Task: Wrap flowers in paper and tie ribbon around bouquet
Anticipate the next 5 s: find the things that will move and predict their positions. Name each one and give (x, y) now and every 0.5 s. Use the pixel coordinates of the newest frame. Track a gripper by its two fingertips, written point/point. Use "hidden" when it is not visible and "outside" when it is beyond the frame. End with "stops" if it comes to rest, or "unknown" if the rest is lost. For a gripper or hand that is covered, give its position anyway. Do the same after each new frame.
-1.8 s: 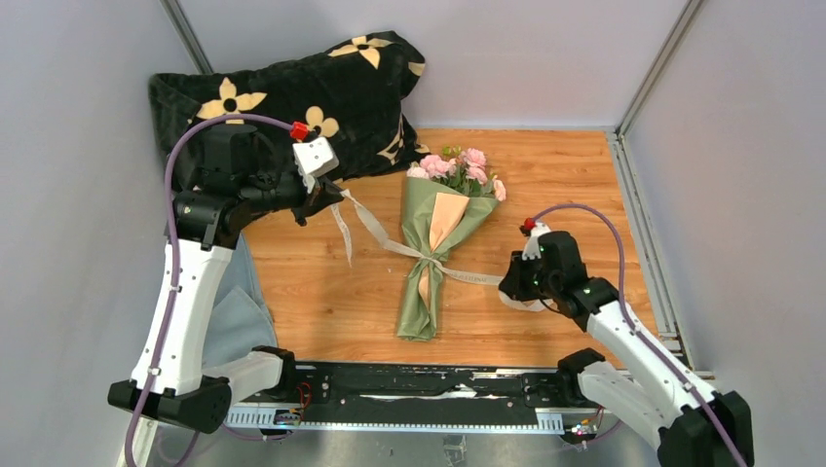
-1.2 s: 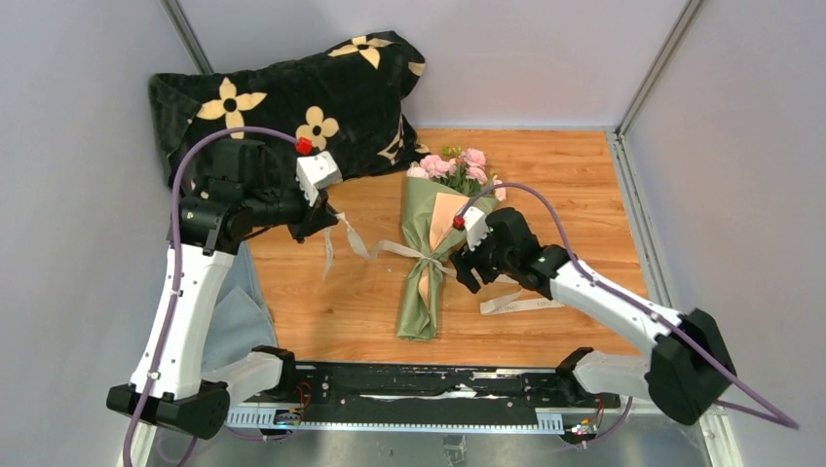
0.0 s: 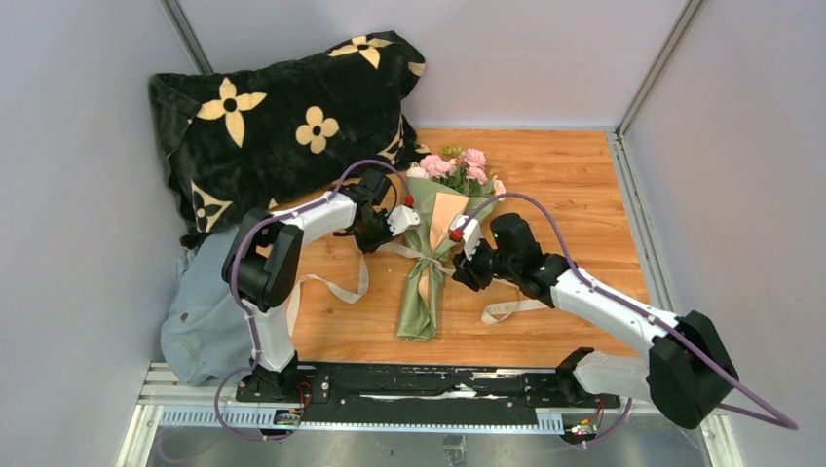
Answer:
pink flower bouquet in green paper: (440, 232) (434, 247) (440, 258) (451, 264) stops
cream ribbon: (408, 276) (398, 288) (400, 296) (409, 300) (413, 301) (418, 301) (423, 302) (429, 303) (431, 302) (433, 302) (441, 299)
robot's left gripper: (374, 251)/(374, 251) (407, 267)/(407, 267) (435, 276)/(435, 276) (454, 270)/(454, 270) (449, 250)/(454, 264) (415, 278)/(410, 304) (434, 281)/(435, 303) (436, 283)/(443, 305) (443, 276)/(454, 301) (453, 284)/(454, 286) (453, 283)/(453, 283)
robot's right gripper: (452, 277)/(458, 266) (430, 278)/(442, 252) (426, 293)/(437, 264) (424, 292)/(434, 271) (429, 283)/(429, 283) (429, 293)/(429, 293) (433, 287)/(433, 287) (432, 278)/(432, 278) (438, 274)/(438, 274) (438, 275)/(438, 275) (446, 264)/(458, 256)

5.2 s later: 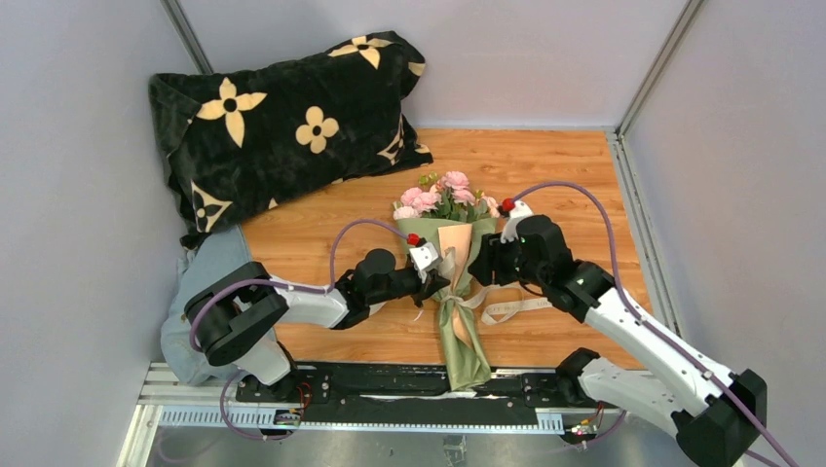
cream ribbon: (444, 298) (444, 297) (444, 297) (442, 287) (435, 274) (425, 283) (417, 286) (415, 287) (409, 288) stops
robot's left gripper: (450, 280)/(450, 280) (438, 282)/(438, 282) (439, 283)/(439, 283) (438, 285)/(438, 285) (434, 291)/(434, 291) (434, 293)/(434, 293) (434, 292)/(434, 292) (433, 292)/(433, 292) (429, 285)/(434, 306) (386, 231)/(399, 250) (389, 247)/(392, 259)
robot's right gripper: (470, 267)/(486, 263) (509, 308)/(527, 313) (526, 299)/(528, 299) (527, 286)/(527, 286) (400, 226)/(400, 226) (381, 246)/(395, 231) (437, 290)/(442, 268) (432, 297)/(436, 277) (434, 286)/(434, 286) stops

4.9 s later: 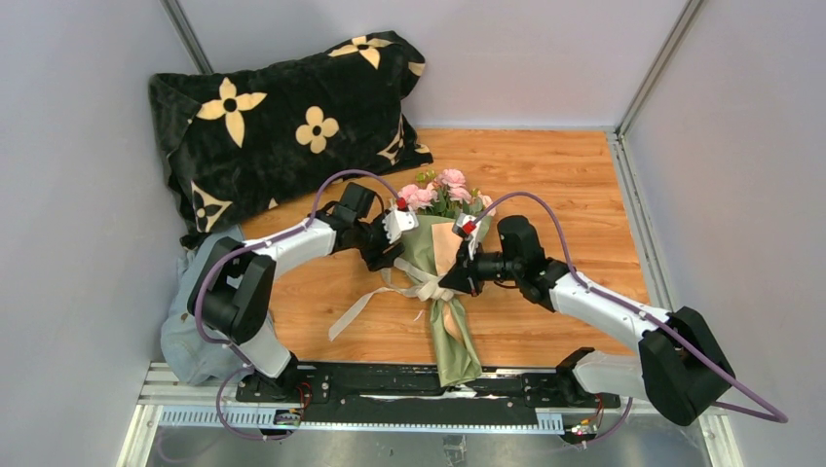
cream ribbon: (407, 289) (407, 289) (407, 289) (407, 289) (412, 294) (428, 309) (442, 321) stops
robot's left gripper: (387, 245)/(393, 265) (394, 265)/(394, 265) (387, 252)/(382, 275) (390, 263)/(390, 263) (400, 270)/(400, 270) (476, 350)/(476, 350) (510, 335)/(500, 355) (441, 267)/(440, 300) (403, 281)/(406, 298) (426, 303)/(425, 316) (438, 303)/(436, 320)
robot's right gripper: (439, 283)/(439, 283) (439, 282)/(439, 282) (440, 284)/(440, 284) (441, 285)/(441, 285) (440, 270)/(440, 270) (441, 264)/(441, 264) (443, 268)/(443, 268) (420, 271)/(420, 271) (392, 295)/(401, 277) (432, 286)/(439, 277) (443, 294)/(452, 285)

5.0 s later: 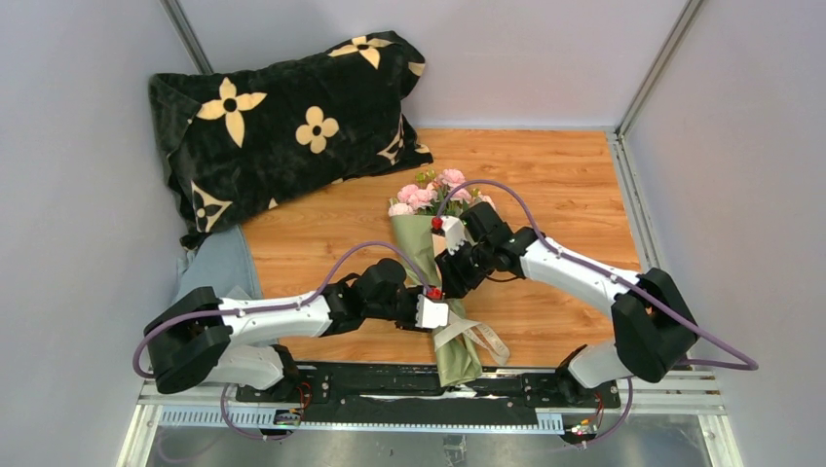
robot's left gripper: (438, 303)/(436, 321) (436, 304)/(436, 310) (437, 299)/(437, 299) (433, 291)/(433, 291) (433, 292)/(433, 292) (440, 301)/(440, 314) (441, 304)/(439, 323) (441, 306)/(441, 306) (445, 305)/(444, 319) (441, 303)/(441, 303) (435, 295)/(435, 295)

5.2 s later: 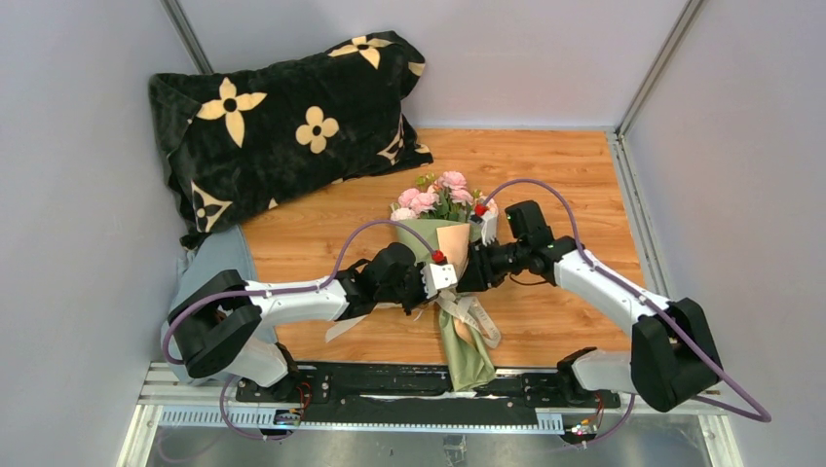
robot's right gripper: (456, 289)/(461, 286) (449, 292)/(450, 292) (441, 292)/(441, 291) (439, 297)/(441, 294) (436, 297)/(439, 292) (437, 296)/(439, 292) (435, 297)/(439, 292) (439, 295)/(439, 295) stops

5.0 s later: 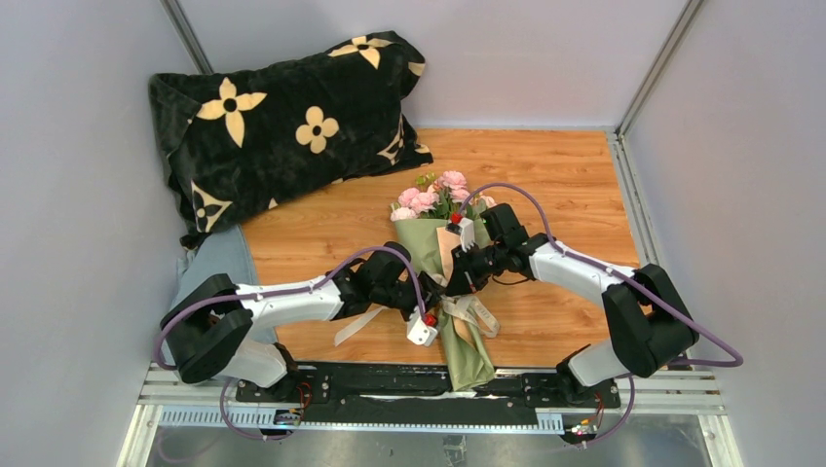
robot's left gripper: (446, 290)/(438, 303) (443, 290)/(443, 290) (436, 296)/(436, 296) (433, 301)/(433, 301) (432, 299)/(428, 305) (405, 276)/(397, 306) (413, 279)/(407, 307) (420, 287)/(419, 291) (397, 282)/(397, 282) (389, 283)/(389, 283) (389, 277)/(389, 277)
robot's right gripper: (446, 294)/(446, 294) (446, 294)/(446, 294) (446, 293)/(446, 293) (447, 292)/(447, 292) (452, 287)/(452, 287) (452, 287)/(452, 287) (452, 286)/(452, 286) (452, 286)/(452, 286) (474, 282)/(474, 282) (498, 288)/(498, 288) (502, 287)/(502, 287)

